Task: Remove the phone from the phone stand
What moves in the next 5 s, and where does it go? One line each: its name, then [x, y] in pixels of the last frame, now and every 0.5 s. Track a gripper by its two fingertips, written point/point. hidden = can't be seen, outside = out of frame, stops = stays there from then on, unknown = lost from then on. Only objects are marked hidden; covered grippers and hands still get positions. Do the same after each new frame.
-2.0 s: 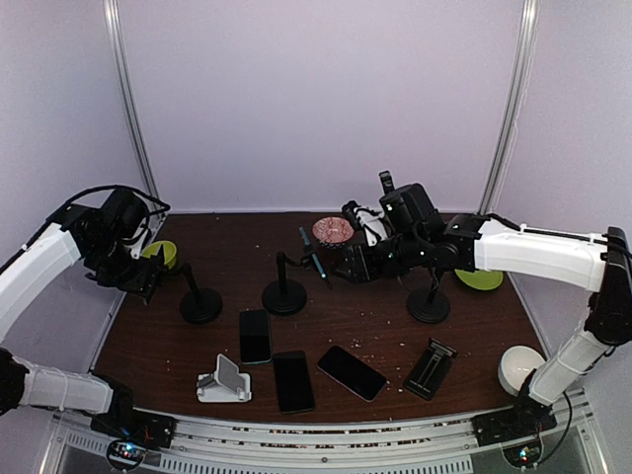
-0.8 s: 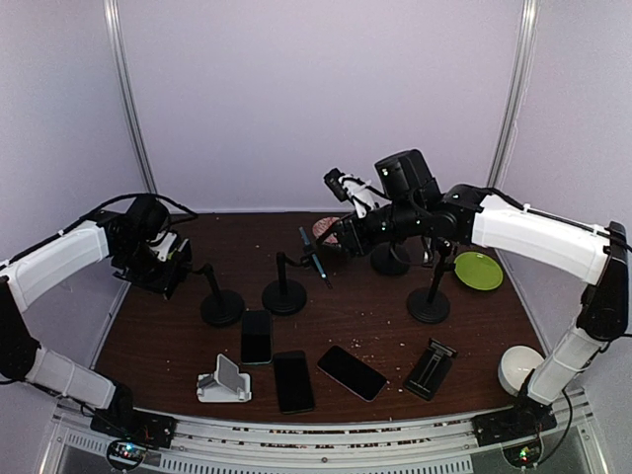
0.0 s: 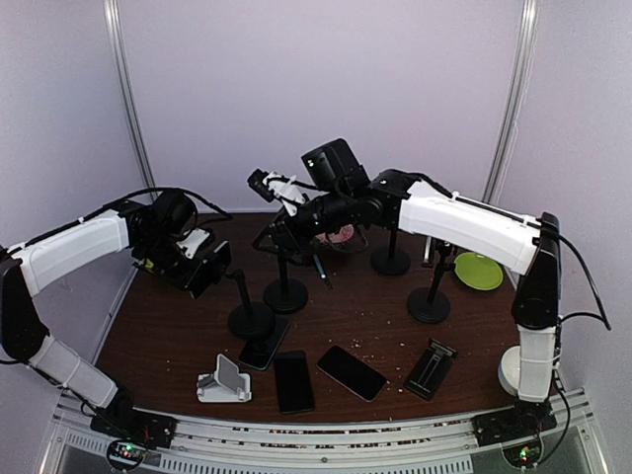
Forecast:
black phone with silver edge: [209, 269] [219, 269] [222, 267] [223, 268] [222, 272] [221, 276] [220, 280] [218, 276] [216, 271] [214, 267] [213, 264]
black round-base phone stand: [243, 300] [261, 294] [264, 295] [266, 297] [265, 301] [264, 305] [261, 310] [259, 307] [259, 303] [258, 299] [259, 295]
robot's left gripper: [196, 286]/[199, 287] [207, 284]/[210, 285] [214, 276]/[216, 278] [212, 276]/[215, 277] [213, 281]/[216, 283] [212, 284]/[215, 285] [211, 289]/[214, 291] [207, 283]/[210, 286] [207, 278]/[210, 280] [205, 272]/[207, 273] [203, 269]/[205, 271]
robot's right gripper: [255, 247]/[267, 231] [229, 260]/[244, 247] [228, 263]/[245, 249] [229, 270]/[247, 255] [229, 270]/[241, 260] [230, 270]/[238, 263] [230, 274]/[238, 268] [229, 267]/[237, 260] [232, 262]/[241, 255] [231, 256]/[241, 249] [232, 253]/[242, 247]

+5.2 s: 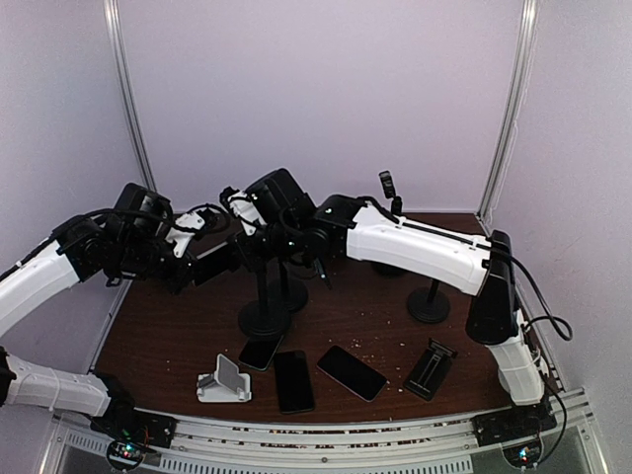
black phone with silver edge: [213, 263] [214, 257] [196, 237] [173, 218] [145, 209] [129, 206] [125, 207] [127, 208] [127, 208] [129, 209] [134, 211]
black round-base phone stand: [260, 293] [269, 282] [281, 278] [288, 274] [263, 284] [233, 296] [216, 288] [212, 284] [211, 286] [206, 291] [206, 291]
robot's left gripper: [202, 268]/[204, 270] [197, 265]/[199, 267] [186, 254]/[188, 256] [158, 235]/[160, 237] [134, 228]/[137, 229] [118, 227]/[121, 228] stops
robot's right gripper: [236, 250]/[246, 244] [245, 241]/[255, 235] [272, 240]/[281, 234] [269, 234]/[278, 228] [236, 242]/[245, 235] [205, 266]/[213, 259] [197, 254]/[206, 246] [198, 255]/[207, 248] [193, 252]/[205, 243] [187, 253]/[205, 239] [187, 231]/[210, 214]

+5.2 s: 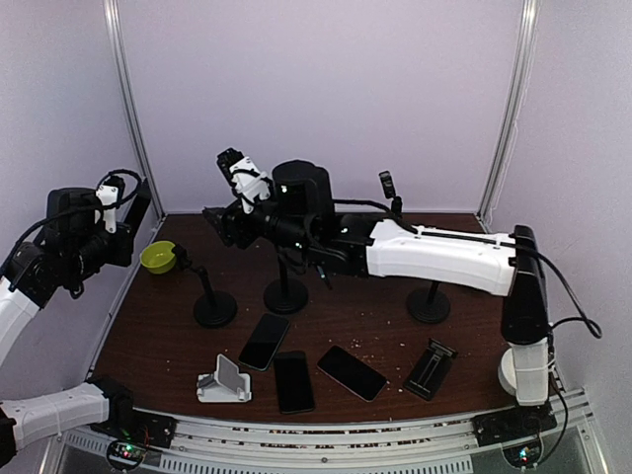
black phone with silver edge: [136, 211] [203, 208] [267, 229] [280, 245] [279, 249] [280, 253] [282, 254] [285, 256] [296, 263] [323, 264] [373, 245]
robot's left gripper: [126, 231]/[128, 231] [189, 224]/[191, 225] [241, 242]/[242, 244] [252, 260]/[252, 262] [248, 261]/[248, 263] [247, 265]/[247, 267] [250, 266]/[250, 268] [252, 267]/[251, 269] [253, 258]/[252, 268] [241, 228]/[250, 263] [216, 212]/[235, 245]
robot's right gripper: [208, 212]/[235, 191] [291, 219]/[322, 191] [322, 266]/[332, 230] [316, 263]/[323, 233] [328, 259]/[333, 231] [333, 258]/[339, 229] [322, 252]/[323, 236] [317, 250]/[316, 248] [318, 254]/[318, 252] [355, 255]/[355, 254] [399, 241]/[401, 241]

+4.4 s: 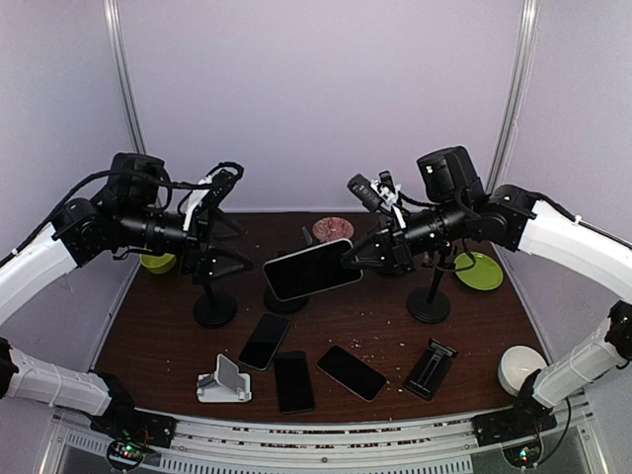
black phone with silver edge: [312, 270] [368, 243] [394, 255] [387, 272] [377, 291] [353, 298] [352, 303] [355, 314] stops
robot's left gripper: [246, 234]/[252, 266] [221, 214]/[239, 249] [202, 203]/[227, 233] stops
robot's right gripper: [343, 261]/[344, 260] [392, 242]/[393, 241] [411, 254]/[413, 253] [401, 273]/[403, 273] [385, 287]/[387, 287] [364, 293]/[366, 293] [363, 297]/[372, 297] [368, 292]/[384, 291] [372, 278]/[393, 276] [386, 248]/[407, 244] [410, 222]/[433, 218]

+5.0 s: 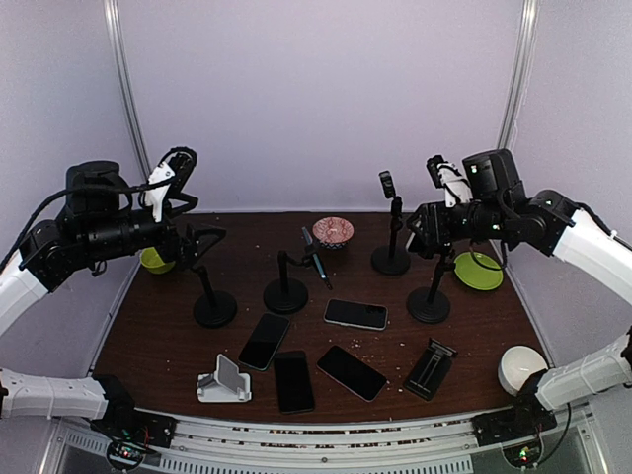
robot's left gripper: [197, 202]/[224, 232] [212, 212]/[237, 241] [252, 220]/[276, 247] [323, 206]/[350, 233] [378, 211]/[404, 237] [398, 217]/[424, 240] [409, 225]/[433, 246] [413, 231]/[433, 250] [419, 234]/[431, 245] [423, 243]/[424, 245] [418, 247]/[420, 249]
robot's right gripper: [408, 223]/[431, 219] [435, 227]/[459, 225] [435, 252]/[461, 253] stops

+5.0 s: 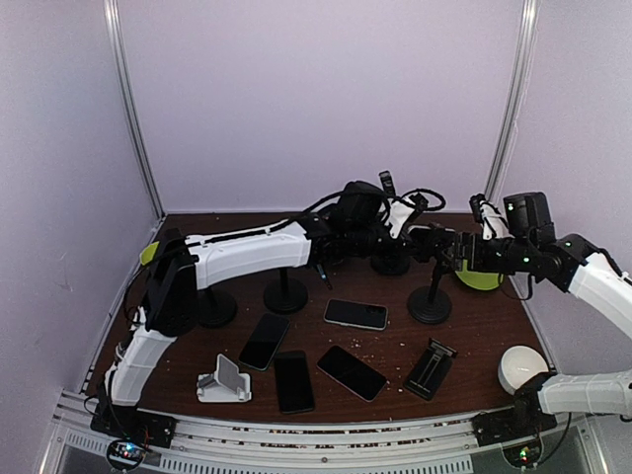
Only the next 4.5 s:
black round-base phone stand with ball joint: [433, 284] [438, 293] [440, 296] [442, 297] [441, 297] [441, 298] [441, 299] [442, 297] stops
dark phone with white edge: [430, 244] [423, 255] [422, 259] [425, 262] stops
robot's left gripper: [418, 247]/[420, 249] [413, 258]/[414, 260] [412, 263]/[413, 265] [418, 267]/[419, 269] [416, 264]/[418, 266] stops
robot's right gripper: [438, 252]/[465, 254] [431, 263]/[455, 267] [426, 262]/[448, 267] [419, 265]/[440, 270] [417, 271]/[436, 274] [421, 274]/[434, 275] [423, 274]/[435, 275] [424, 274]/[436, 274] [430, 272]/[443, 272] [430, 273]/[442, 273]

